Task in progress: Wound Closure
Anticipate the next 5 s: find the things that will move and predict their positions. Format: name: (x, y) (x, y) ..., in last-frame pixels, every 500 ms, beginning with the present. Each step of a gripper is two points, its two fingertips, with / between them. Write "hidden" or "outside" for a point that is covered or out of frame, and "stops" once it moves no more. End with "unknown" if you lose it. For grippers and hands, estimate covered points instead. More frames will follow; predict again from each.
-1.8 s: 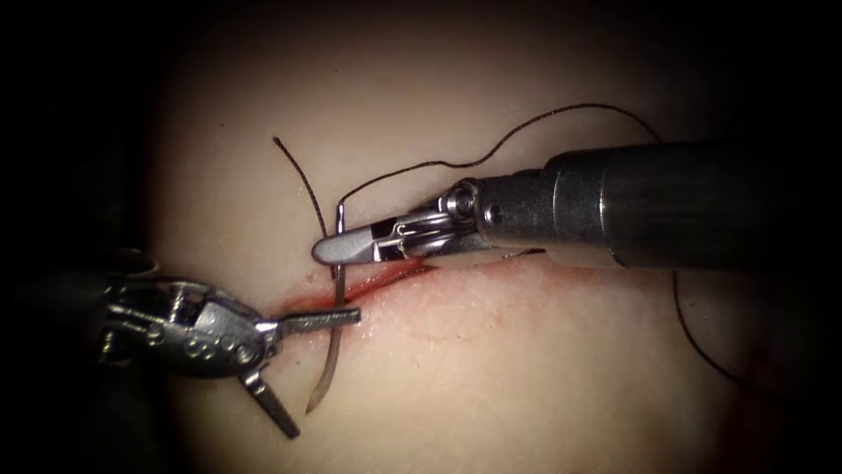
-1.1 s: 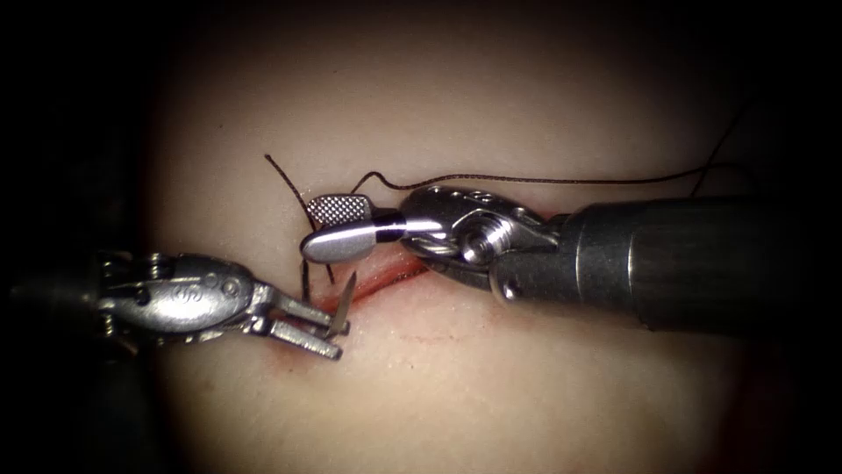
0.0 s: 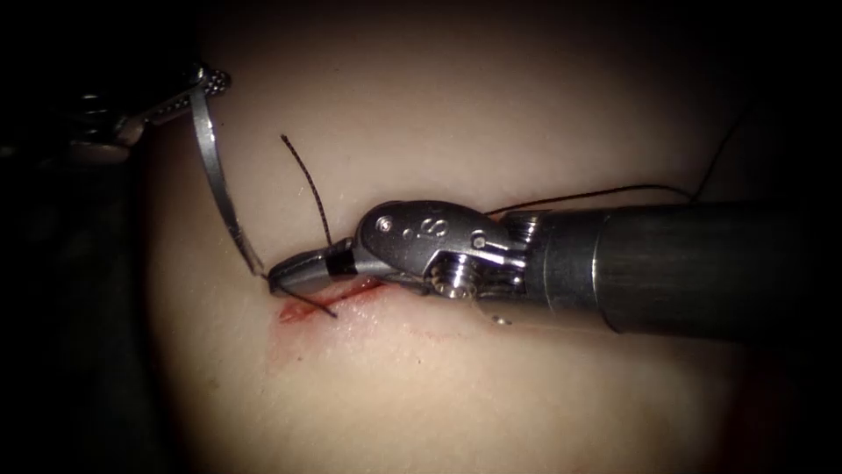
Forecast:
curved suture needle: (220, 182) (171, 127) (144, 125) (131, 159) (118, 192) (131, 236) (150, 282) (169, 328) (173, 347) (176, 346) (181, 331)
black suture thread: (513, 230) (461, 268) (445, 288) (452, 297) (459, 305) (470, 306) (483, 304) (495, 303) (498, 302) (509, 292) (517, 270)
left gripper: (224, 76)/(229, 84) (161, 50)/(165, 60) (136, 67)/(139, 77) (136, 114)/(139, 123) (137, 161)/(138, 169) (146, 226)/(145, 235) (157, 297)/(154, 306) (168, 368)/(163, 377) (172, 393)/(166, 402) (174, 392)/(168, 402) (181, 377)/(174, 388)
right gripper: (268, 274)/(271, 282) (330, 417)/(336, 419) (407, 456)/(413, 458) (492, 426)/(498, 432) (578, 396)/(583, 406) (540, 386)/(544, 396) (472, 381)/(475, 391) (403, 376)/(406, 386) (398, 364)/(394, 392) (463, 358)/(465, 368) (564, 329)/(568, 338)

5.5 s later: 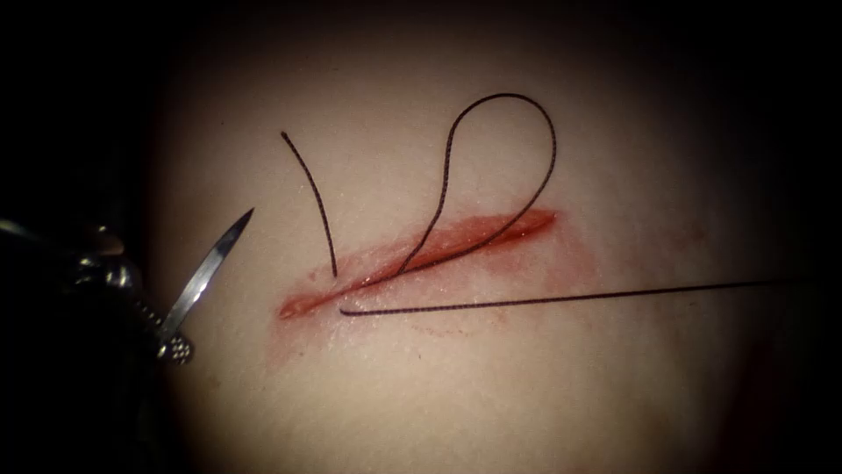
curved suture needle: (188, 303) (193, 304) (194, 306) (195, 307) (196, 308) (196, 308) (196, 308) (196, 308) (196, 308) (196, 308) (208, 316)
left gripper: (188, 349)/(182, 359) (199, 348)/(192, 359) (201, 349)/(194, 360) (202, 350)/(196, 361) (204, 352)/(197, 362) (205, 352)/(198, 363) (205, 352)/(199, 363) (205, 352)/(198, 362) (204, 352)/(197, 362) (204, 352)/(197, 362) (217, 357)/(210, 368)
right gripper: outside outside outside outside (470, 297)/(478, 332) (623, 246)/(630, 266) (763, 202)/(767, 210) (799, 193)/(803, 201) stops

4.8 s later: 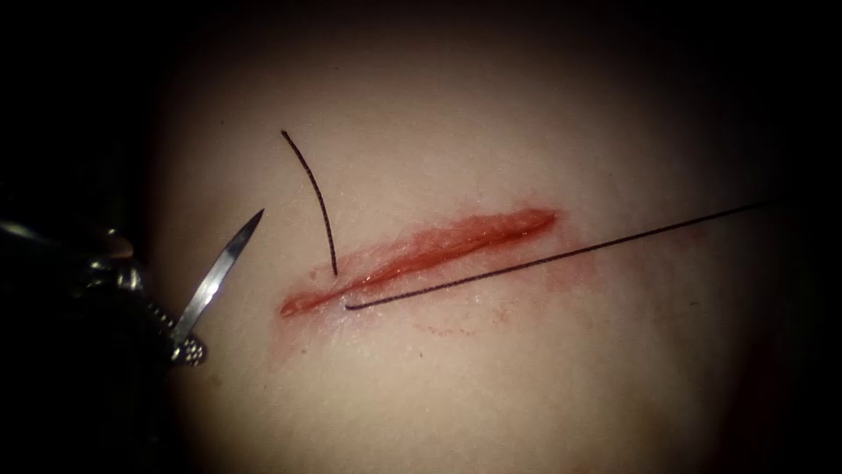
curved suture needle: (196, 308) (227, 328) (257, 349) (353, 424) (344, 424) (260, 410) (207, 432) (360, 465) (474, 381) (455, 413) (443, 432)
black suture thread: (503, 252) (500, 251) (497, 250) (488, 285) (478, 318) (465, 291) (457, 267) (457, 267) (416, 203) (419, 214) (421, 221)
left gripper: (204, 352)/(197, 362) (236, 365)/(229, 376) (269, 378)/(261, 390) (354, 449)/(347, 463) (344, 451)/(336, 464) (262, 435)/(255, 446) (207, 456)/(200, 465) (309, 472)/(303, 472) (454, 336)/(468, 399) (419, 385)/(417, 446) (417, 388)/(409, 444)
right gripper: (803, 192)/(806, 200) (797, 179)/(801, 188) (792, 166)/(796, 175) (772, 152)/(779, 175) (719, 185)/(733, 257) (710, 200)/(724, 283) (714, 207)/(729, 288) (721, 205)/(735, 290) (722, 207)/(737, 290) (725, 210)/(740, 293) (726, 212)/(743, 295)

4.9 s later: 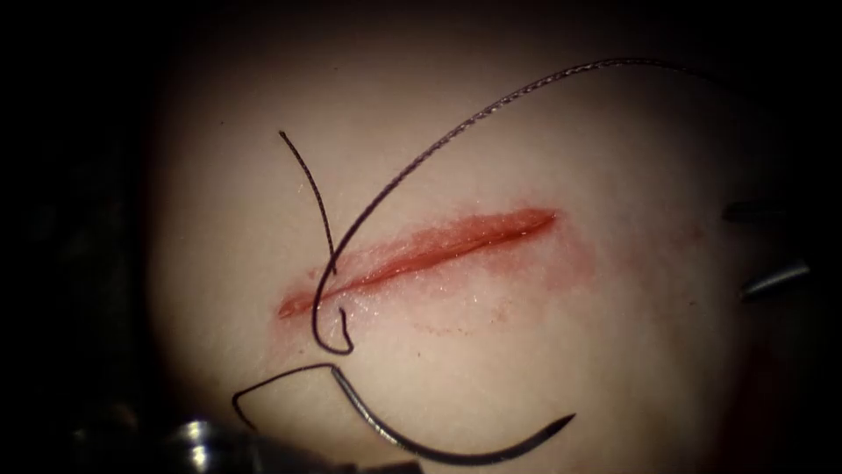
black suture thread: (421, 221) (421, 221) (421, 224) (421, 225) (421, 233) (421, 246) (421, 252) (421, 254) (421, 254) (417, 244) (404, 215)
left gripper: (420, 467)/(395, 472) (408, 71)/(467, 323) (512, 11)/(562, 108) (563, 78)/(596, 149) (587, 17)/(627, 91) (565, 55)/(601, 129) (564, 71)/(598, 146) (522, 51)/(566, 140) (509, 129)/(538, 201) (483, 188)/(480, 203) (397, 72)/(396, 79)
right gripper: (726, 212)/(742, 295) (728, 212)/(745, 295) (722, 216)/(738, 300) (714, 224)/(728, 310) (713, 227)/(727, 312) (712, 230)/(725, 315) (712, 230)/(725, 316) (712, 230)/(725, 316) (712, 231)/(725, 316) (713, 232)/(726, 317) (664, 269)/(691, 365)

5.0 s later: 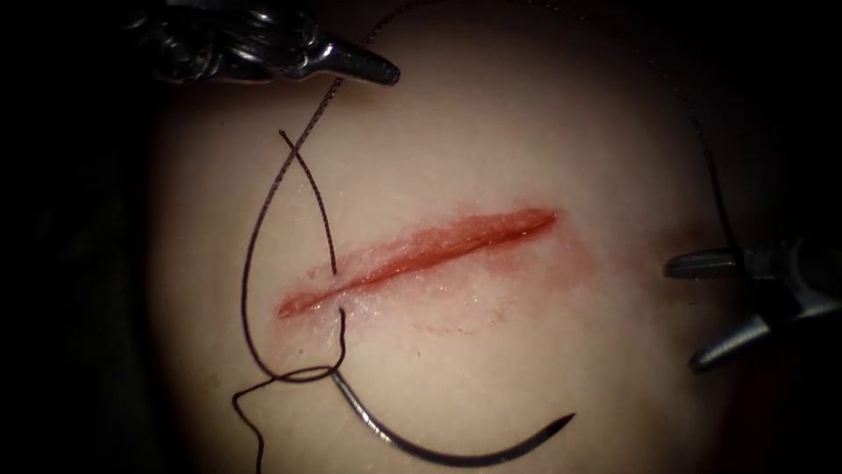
black suture thread: (404, 215) (392, 211) (404, 216) (414, 204) (408, 211) (400, 217) (393, 223) (388, 224) (401, 225) (407, 212) (402, 216)
left gripper: (397, 72)/(396, 79) (349, 70)/(346, 76) (359, 100)/(357, 107) (424, 0)/(424, 0) (399, 0)/(399, 7) (346, 25)/(346, 32) (292, 51)/(292, 58) (264, 36)/(264, 42) (312, 67)/(314, 75) (254, 169)/(257, 176) (267, 148)/(269, 157)
right gripper: (664, 269)/(691, 365) (751, 147)/(749, 220) (755, 155)/(758, 165) (338, 255)/(337, 267) (203, 315)/(204, 329) (232, 300)/(232, 314) (261, 286)/(260, 299) (249, 296)/(247, 308) (178, 349)/(179, 365) (237, 174)/(229, 187) (223, 243)/(219, 257)

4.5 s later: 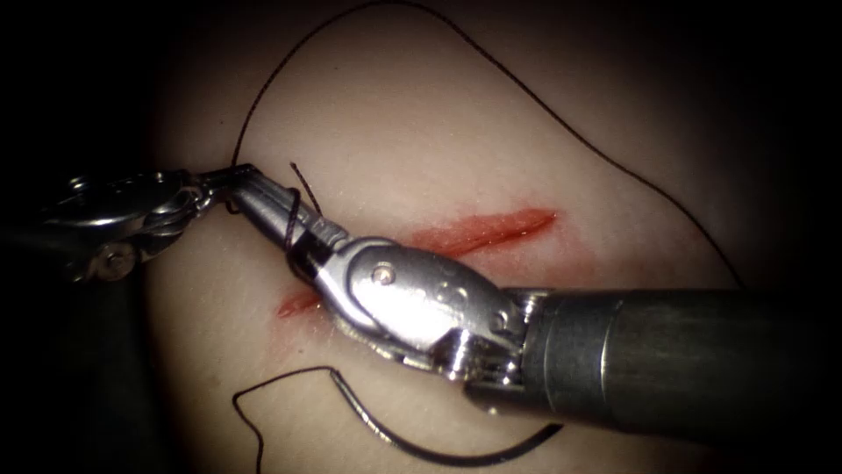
black suture thread: (407, 212) (402, 216) (397, 221) (392, 228) (391, 236) (403, 232) (407, 219) stops
left gripper: (254, 169)/(257, 176) (267, 148)/(269, 157) (279, 128)/(282, 137) (273, 131)/(276, 140) (275, 139)/(278, 148) (318, 130)/(320, 140) (243, 189)/(246, 198) (274, 179)/(277, 188) (305, 169)/(308, 178) (315, 178)/(317, 187) (292, 216)/(294, 225)
right gripper: (237, 174)/(229, 187) (223, 243)/(219, 257) (208, 313)/(209, 327) (204, 309)/(206, 323) (200, 278)/(200, 293) (177, 315)/(177, 331) (196, 269)/(193, 288) (205, 263)/(202, 308) (213, 256)/(211, 327) (219, 252)/(217, 326) (219, 249)/(217, 297)

